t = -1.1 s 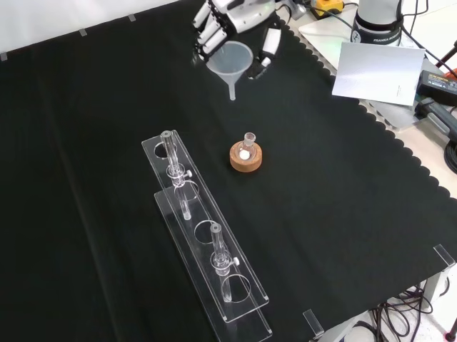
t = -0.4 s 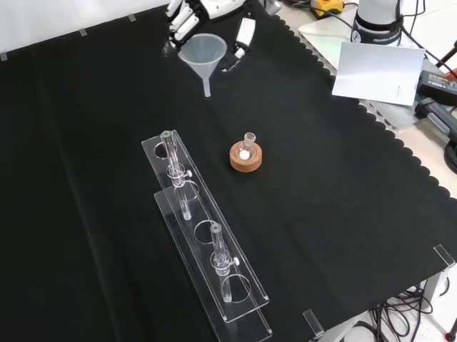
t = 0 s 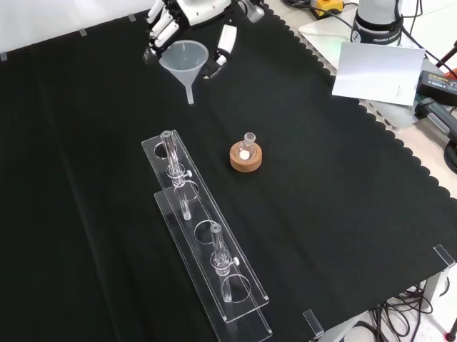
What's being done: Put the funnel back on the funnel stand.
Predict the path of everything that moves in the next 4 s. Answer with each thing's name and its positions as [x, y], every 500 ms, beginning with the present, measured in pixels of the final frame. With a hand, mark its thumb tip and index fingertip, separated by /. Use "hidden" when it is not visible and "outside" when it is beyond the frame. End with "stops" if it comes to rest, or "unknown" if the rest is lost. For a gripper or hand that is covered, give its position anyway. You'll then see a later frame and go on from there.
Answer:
translucent plastic funnel: [184, 63] [160, 78] [149, 100] [153, 113] [157, 124] [160, 133] [161, 140] stops
white five-fingered robot hand: [204, 77]/[154, 61] [181, 94]/[130, 77] [171, 114]/[119, 100] [175, 126]/[122, 115] [180, 138]/[128, 129] [187, 143]/[128, 136] [196, 142]/[125, 136] [209, 116]/[137, 103] [225, 80]/[154, 60]

